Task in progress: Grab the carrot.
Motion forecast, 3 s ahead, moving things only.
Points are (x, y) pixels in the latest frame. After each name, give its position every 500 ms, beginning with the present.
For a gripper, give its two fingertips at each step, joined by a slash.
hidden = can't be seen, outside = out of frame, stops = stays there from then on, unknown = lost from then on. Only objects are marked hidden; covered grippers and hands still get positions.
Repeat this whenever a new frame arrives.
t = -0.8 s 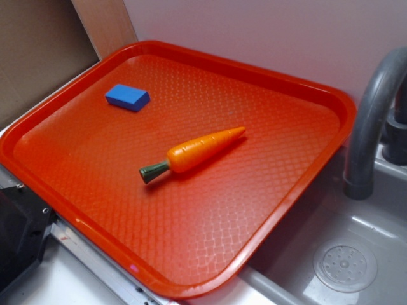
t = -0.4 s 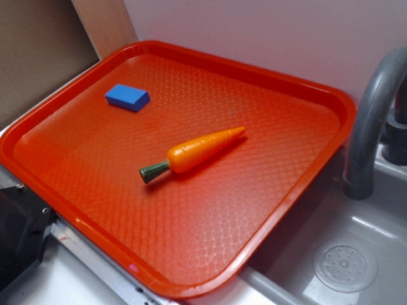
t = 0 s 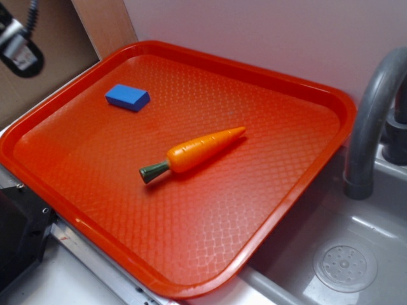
orange toy carrot: (193, 152) (193, 152) (193, 152) (194, 153) (194, 152) (182, 130) (160, 74)
robot's right gripper: (22, 40)/(40, 57) (127, 79)/(142, 106) (181, 132)/(194, 167) (187, 152)/(199, 187) (192, 151)/(203, 179) (181, 139)/(191, 167) (122, 30)/(136, 55)

